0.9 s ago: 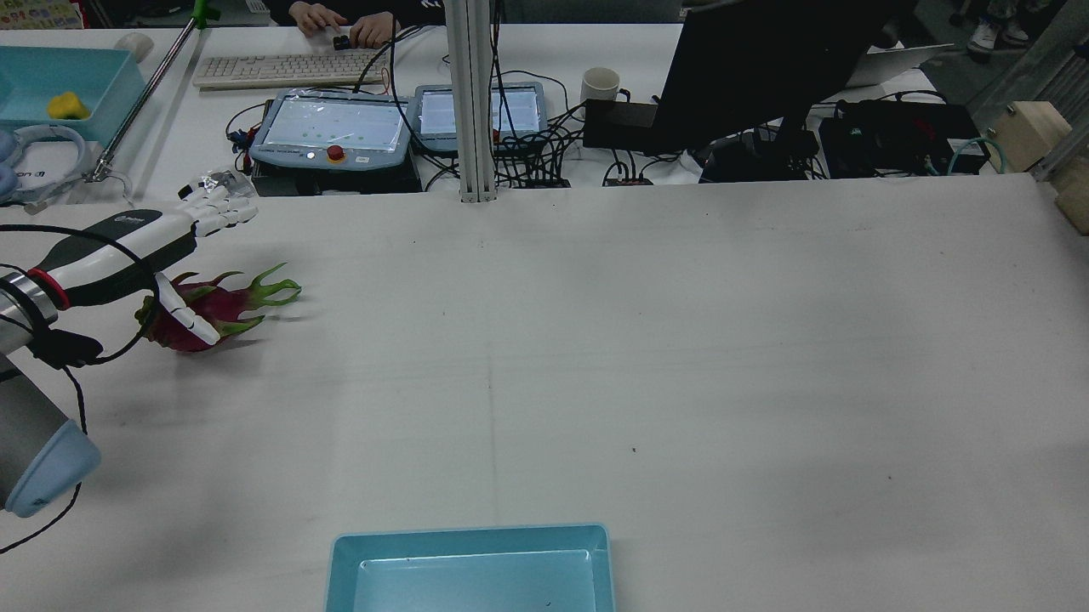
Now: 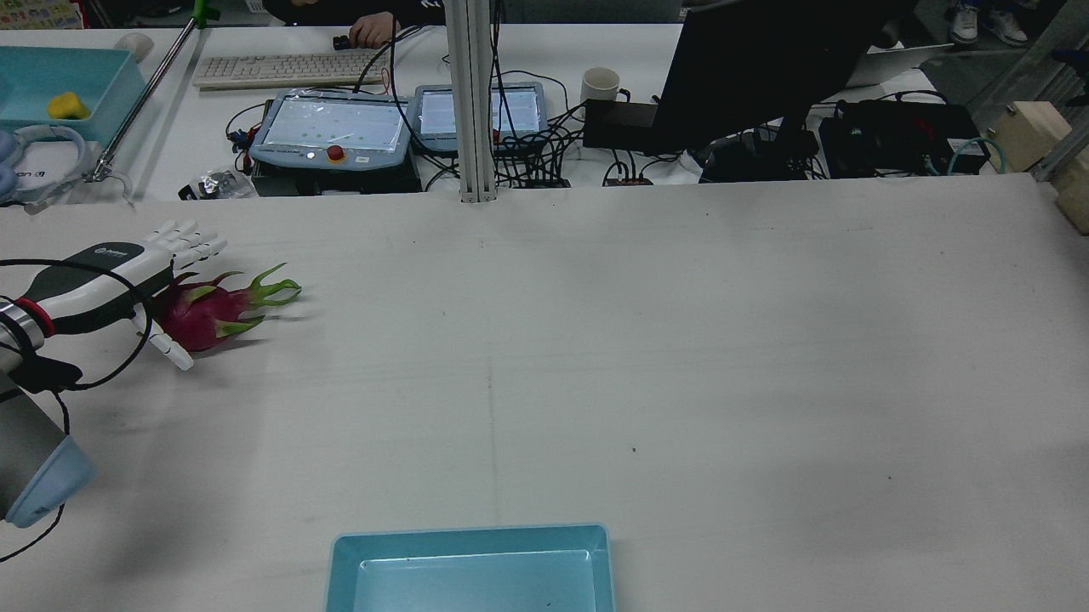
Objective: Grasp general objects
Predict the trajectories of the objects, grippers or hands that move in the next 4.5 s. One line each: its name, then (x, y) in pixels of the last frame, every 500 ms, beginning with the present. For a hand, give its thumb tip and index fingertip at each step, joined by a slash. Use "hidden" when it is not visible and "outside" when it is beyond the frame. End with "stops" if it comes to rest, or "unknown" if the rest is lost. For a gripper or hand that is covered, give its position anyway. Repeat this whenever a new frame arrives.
pink dragon fruit: (208, 315) (206, 315) (201, 319) (210, 324) (236, 327) (292, 367) (396, 492) (442, 560) (453, 585) (463, 610)
white five-fingered robot hand: (187, 365)/(225, 245) (174, 370)/(197, 267) (165, 375)/(178, 287) (173, 371)/(175, 294) (197, 373)/(208, 293) (239, 412)/(274, 323) (327, 538)/(387, 439) (367, 595)/(451, 488) (374, 603)/(483, 488) (381, 610)/(516, 488)

